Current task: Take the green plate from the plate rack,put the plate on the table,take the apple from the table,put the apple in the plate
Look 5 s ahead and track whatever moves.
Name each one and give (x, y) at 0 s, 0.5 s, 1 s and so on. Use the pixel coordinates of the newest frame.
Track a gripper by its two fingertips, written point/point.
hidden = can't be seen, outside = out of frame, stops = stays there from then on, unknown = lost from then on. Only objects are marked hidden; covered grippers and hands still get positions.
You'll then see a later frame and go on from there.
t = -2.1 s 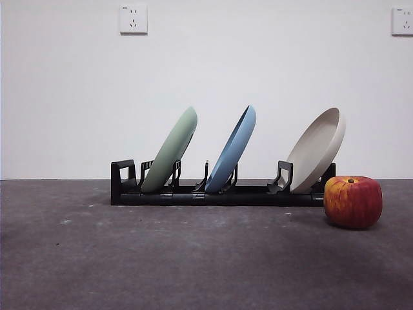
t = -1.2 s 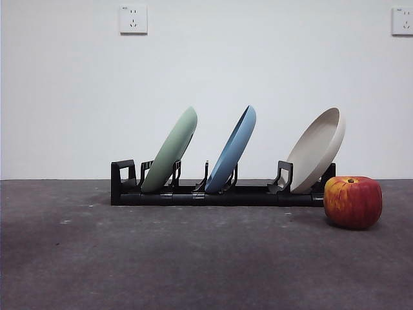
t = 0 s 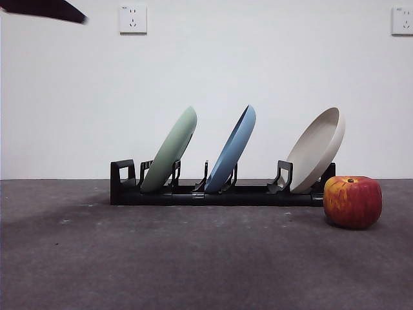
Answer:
green plate: (170, 150) (170, 150) (170, 150) (170, 148) (166, 114) (172, 102) (198, 176) (207, 223) (208, 230) stops
left gripper: (86, 20)/(106, 0) (159, 98)/(196, 86) (174, 140)/(210, 136) (181, 131)/(194, 132) (174, 87)/(184, 89) (180, 80)/(188, 85) (207, 177)/(213, 187) (216, 234)/(222, 272) (247, 152)/(255, 164) (175, 60)/(195, 68) (152, 57)/(171, 64)
right gripper: outside outside outside outside outside outside outside outside outside (335, 138)/(393, 153) (318, 189)/(378, 189)

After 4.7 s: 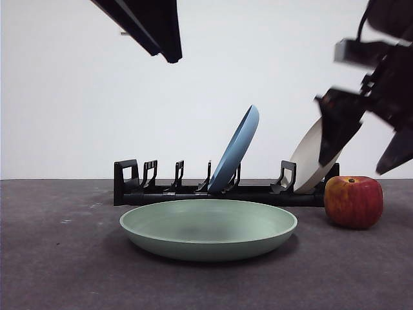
red apple: (353, 202) (353, 202) (350, 200) (316, 134) (266, 178) (234, 208) stops
left gripper: (154, 54)/(174, 61) (150, 59)/(169, 66) (150, 59)/(169, 66) (150, 59)/(169, 66) (152, 60)/(170, 65) (153, 60)/(171, 65) (157, 62)/(176, 64) (162, 66)/(180, 63) (162, 68)/(174, 65) (169, 64)/(175, 64) (180, 59)/(186, 59)
right gripper: (322, 165)/(378, 172) (315, 203)/(378, 200) (323, 200)/(375, 196) (289, 127)/(343, 132) (239, 175)/(294, 175) (206, 193)/(265, 194) (249, 115)/(313, 144) (320, 28)/(385, 91) outside outside outside

